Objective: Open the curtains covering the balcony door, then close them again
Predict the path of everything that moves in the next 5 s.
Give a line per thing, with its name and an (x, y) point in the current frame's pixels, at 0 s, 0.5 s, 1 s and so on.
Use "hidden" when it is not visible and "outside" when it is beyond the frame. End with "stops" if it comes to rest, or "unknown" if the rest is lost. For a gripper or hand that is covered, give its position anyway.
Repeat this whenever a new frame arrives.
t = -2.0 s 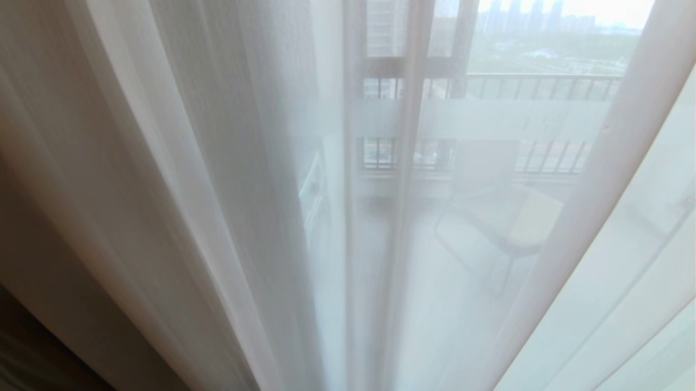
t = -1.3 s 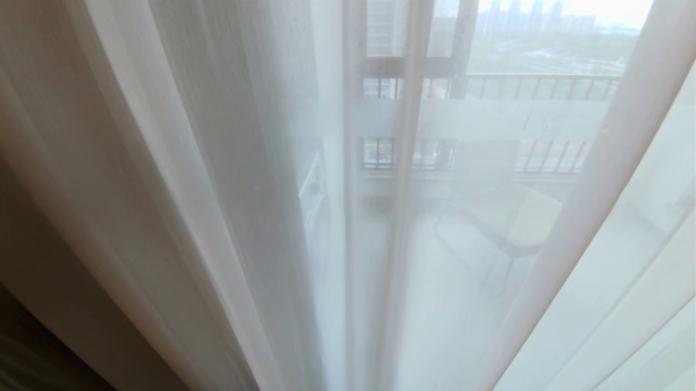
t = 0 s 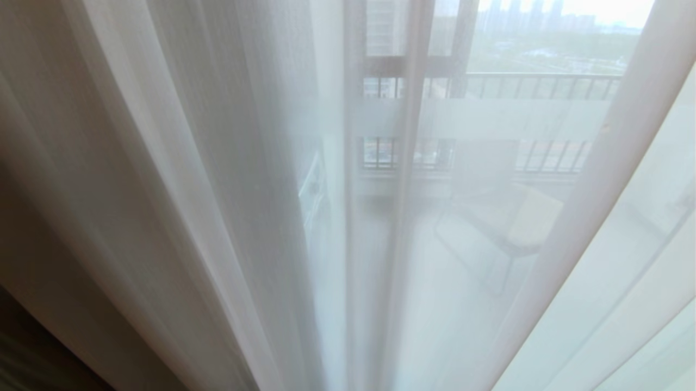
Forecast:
grey blackout curtain: (27, 353) (29, 351) (30, 350) (36, 344) (42, 338) (46, 334) (50, 329) (53, 322) (57, 315) (66, 293) (86, 247)

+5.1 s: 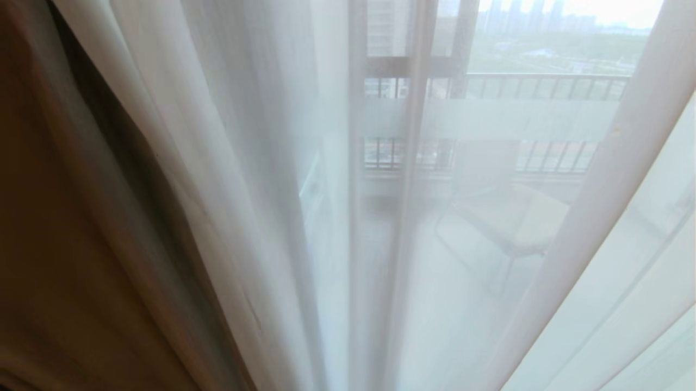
grey blackout curtain: (92, 234) (100, 226) (107, 223) (96, 243) (86, 262) (76, 275) (76, 266) (78, 261) (111, 214) (229, 190) (318, 190)

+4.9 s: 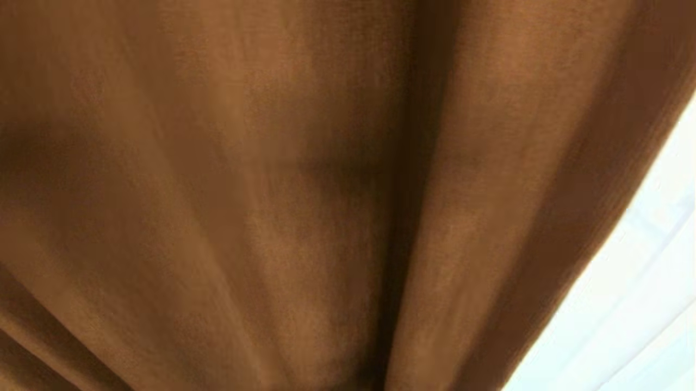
grey blackout curtain: (315, 190) (335, 193) (342, 194) (345, 195) stops

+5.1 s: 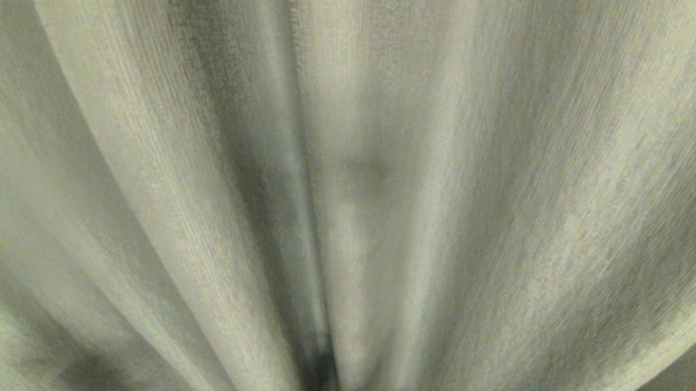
grey blackout curtain: (348, 195) (348, 195) (348, 195) (348, 195) (348, 195) (348, 195) (348, 195) (348, 195) (347, 195) (340, 194) (334, 194)

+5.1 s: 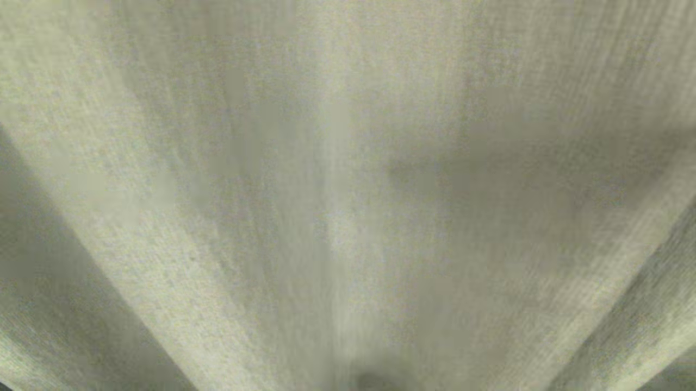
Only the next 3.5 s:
grey blackout curtain: (332, 193) (308, 192) (281, 190) (233, 193) stops
grey blackout curtain: (647, 324) (630, 278) (610, 235) (576, 206) stops

